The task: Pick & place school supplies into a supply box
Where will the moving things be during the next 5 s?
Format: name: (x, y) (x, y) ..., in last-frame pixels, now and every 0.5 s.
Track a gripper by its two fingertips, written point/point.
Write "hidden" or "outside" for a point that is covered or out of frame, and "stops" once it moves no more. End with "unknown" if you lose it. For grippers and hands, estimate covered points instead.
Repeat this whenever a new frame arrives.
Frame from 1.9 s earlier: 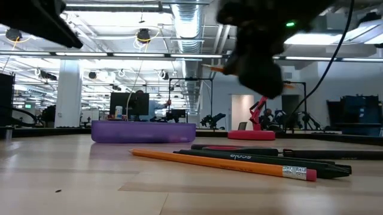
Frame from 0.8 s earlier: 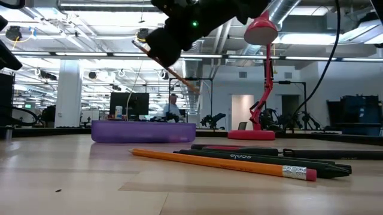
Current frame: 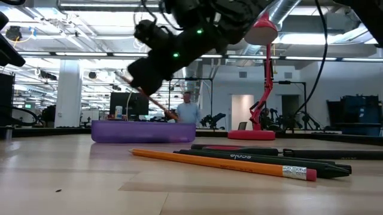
robot's left gripper: (21, 64)/(6, 63) (22, 64)/(7, 64) outside outside outside outside outside outside outside outside outside
robot's right gripper: (132, 85)/(132, 85) (137, 104)/(139, 102) (139, 90)/(141, 88) (151, 65)/(151, 63) (211, 78)/(207, 75) (279, 82)/(275, 77) (307, 59)/(304, 54) (305, 54)/(303, 49) (302, 52)/(300, 47) (299, 50)/(297, 45) (302, 48)/(300, 44)

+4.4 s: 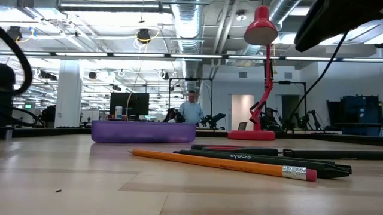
black pen: hidden hidden hidden (80, 93) (130, 96) hidden hidden hidden hidden hidden hidden
robot's left gripper: outside outside (40, 136)/(39, 136) (88, 89)/(87, 90) (153, 93)/(153, 94) (156, 103)/(156, 105) (155, 103)/(155, 109) (131, 101)/(124, 108) (96, 88)/(86, 96) (94, 83)/(85, 92) (93, 83)/(85, 91)
robot's right gripper: (299, 50)/(297, 45) (301, 49)/(299, 44) (304, 48)/(301, 43) (299, 45)/(298, 40) (296, 44)/(295, 39) (297, 44)/(295, 39) (297, 50)/(295, 46) (265, 88)/(261, 84) (286, 103)/(279, 102) (336, 153)/(327, 148) (341, 155)/(332, 150)

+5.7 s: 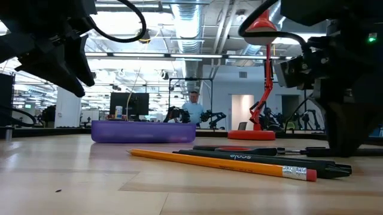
black pen: (353, 152) (350, 153) (347, 153) (334, 149) (305, 115) (250, 103) (195, 90) (159, 81) (152, 95) hidden hidden
robot's left gripper: (92, 86)/(84, 94) (92, 86)/(83, 95) (93, 85)/(85, 93) (95, 84)/(87, 92) (93, 84)/(86, 92) (59, 77)/(51, 86) (20, 64)/(11, 71) (21, 63)/(13, 70) (24, 61)/(17, 68) (24, 60)/(17, 67) (8, 71)/outside
robot's right gripper: (346, 159)/(338, 154) (354, 168)/(344, 164) (338, 165)/(337, 164) (317, 148)/(317, 148) (289, 114)/(289, 114) (213, 89)/(213, 89) (166, 80)/(166, 80) (154, 78)/(154, 78) (145, 98)/(145, 98) (146, 106)/(147, 105) (144, 101)/(149, 96)

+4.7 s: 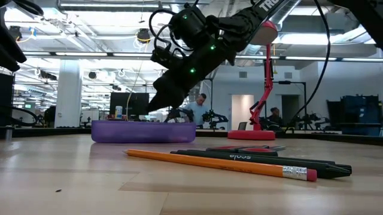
black pen: hidden hidden hidden hidden hidden hidden hidden (18, 127) (66, 96) (127, 99) (142, 105)
robot's left gripper: (22, 61)/(15, 68) outside outside outside outside outside outside (9, 131)/(8, 132) (68, 100)/(67, 100) (129, 100)/(129, 101) (148, 108)/(148, 109)
robot's right gripper: (147, 110)/(150, 106) (146, 89)/(149, 84) (194, 96)/(194, 92) (251, 117)/(245, 110) (280, 55)/(274, 54) (282, 46)/(276, 45) (279, 45)/(274, 44) (271, 42)/(268, 40) (265, 46)/(263, 44) stops

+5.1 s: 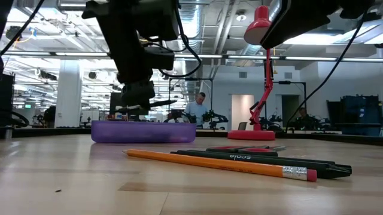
orange pencil: (220, 164) (220, 164) (220, 164) (200, 166) (183, 167) stops
black pen: (267, 161) (267, 161) (267, 161) (261, 160) (255, 159) (254, 156) (260, 155) (288, 152) (299, 152) (302, 152) (308, 152)
black pen: (260, 163) (260, 163) (260, 163) (252, 163) (246, 164) (245, 164) (238, 167) stops
red and grey scissors: (246, 150) (246, 150) (246, 150) (246, 150) (247, 150) (250, 148) (252, 147) stops
robot's left gripper: (148, 108)/(148, 109) (149, 105)/(150, 113) (144, 73)/(144, 79) (106, 46)/(105, 50) (103, 44)/(102, 48) (102, 44)/(101, 48) (103, 43)/(102, 47) (105, 41)/(104, 45) (102, 46)/(101, 51) stops
robot's right gripper: (264, 48)/(262, 45) (265, 48)/(262, 46) (250, 61)/(240, 63) (285, 100)/(265, 105) (290, 163)/(275, 162) (295, 168)/(285, 165) (307, 170)/(302, 167) (343, 157)/(336, 154) (331, 155)/(319, 151) (311, 173)/(299, 166) (324, 169)/(323, 168)

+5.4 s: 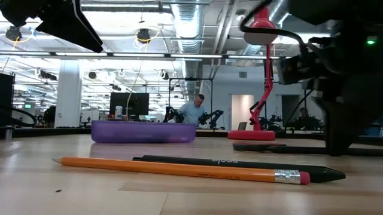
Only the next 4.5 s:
black pen: (330, 151) (342, 140) (270, 86) (196, 80) (163, 84) (157, 102) hidden hidden hidden hidden
robot's left gripper: (101, 46)/(101, 51) (104, 42)/(104, 48) (104, 42)/(104, 47) (66, 40)/(63, 43) (32, 27)/(24, 24) (37, 25)/(30, 22) (38, 25)/(31, 22) (40, 24)/(33, 20) (50, 12)/(36, 8) (95, 53)/(67, 46)
robot's right gripper: (344, 162)/(343, 162) (343, 145)/(343, 144) (272, 85)/(272, 85) (191, 81)/(191, 81) (163, 82)/(163, 82) (155, 100)/(155, 100) (156, 112)/(158, 108) (165, 100)/(167, 93) (218, 99)/(215, 96) (252, 97)/(248, 92)

